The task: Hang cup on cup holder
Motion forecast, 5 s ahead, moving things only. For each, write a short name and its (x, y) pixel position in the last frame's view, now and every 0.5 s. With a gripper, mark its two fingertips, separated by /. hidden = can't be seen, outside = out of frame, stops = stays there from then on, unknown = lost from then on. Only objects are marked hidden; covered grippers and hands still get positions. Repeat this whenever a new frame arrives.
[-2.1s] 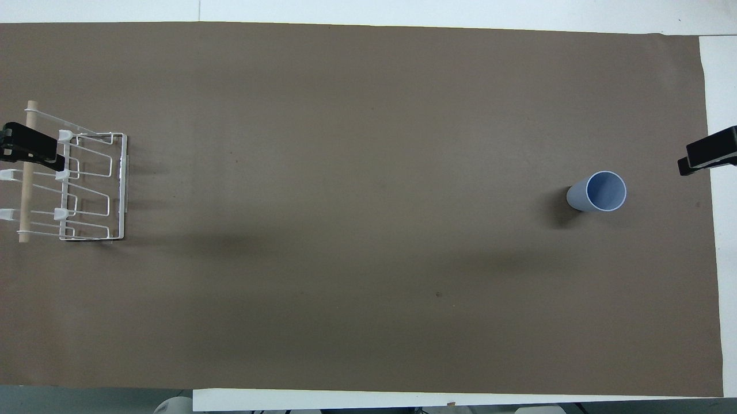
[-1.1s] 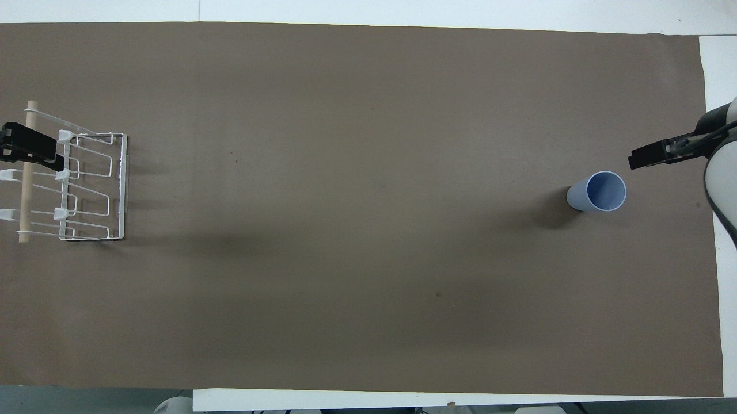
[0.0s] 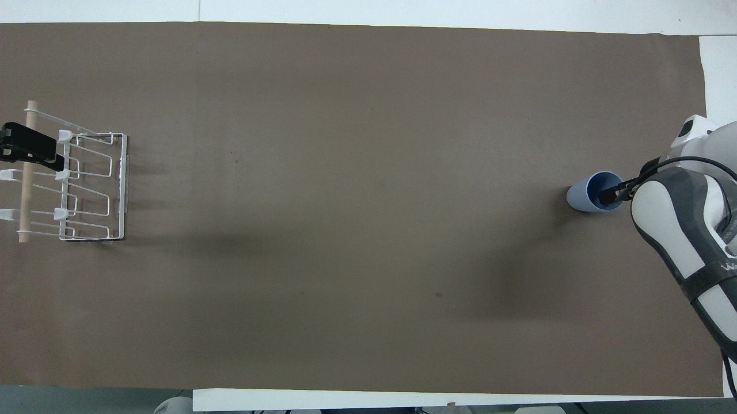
light blue cup: (597, 192) (596, 198) (556, 197) (483, 176) (406, 167) (349, 167) (337, 169) (331, 167) (323, 170) (318, 175) (312, 174)
robot's left gripper: (57, 163)/outside (57, 163)/outside (57, 163)/outside (55, 161)/outside (102, 124)/(60, 169) (192, 117)/(168, 179) (241, 113)/(233, 179) (272, 121)/(268, 185) (297, 134)/(294, 195) (308, 151)/(304, 198) (308, 153)/(305, 200)
robot's right gripper: (632, 190)/(600, 199) (610, 194)/(608, 194) (576, 200)/(575, 201) (499, 182)/(498, 182) (415, 183)/(415, 181) (354, 189)/(353, 188) (353, 184)/(352, 182) (347, 186)/(346, 184) (335, 189)/(334, 187) (331, 192)/(331, 190) (341, 199)/(332, 183)

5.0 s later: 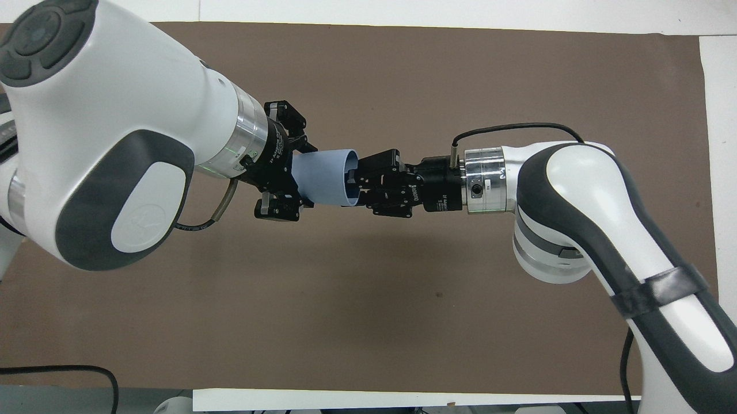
light blue cup: (319, 177) (246, 150) (131, 137) hidden hidden (37, 130) (40, 125) (56, 129) (84, 137) (91, 140) (91, 140)
robot's left gripper: (309, 153)/(306, 200) (226, 126)/(224, 170) (103, 109)/(93, 151) (46, 106)/(27, 143) (21, 96)/outside (35, 99)/(12, 131) (46, 103)/(28, 135) (47, 94)/(26, 135) (6, 69)/outside outside (46, 138)/outside
robot's right gripper: (336, 198)/(329, 184) (460, 174)/(429, 161) (608, 157)/(557, 162) (734, 179)/(668, 183) outside/(671, 189) (734, 184)/(666, 189) stops

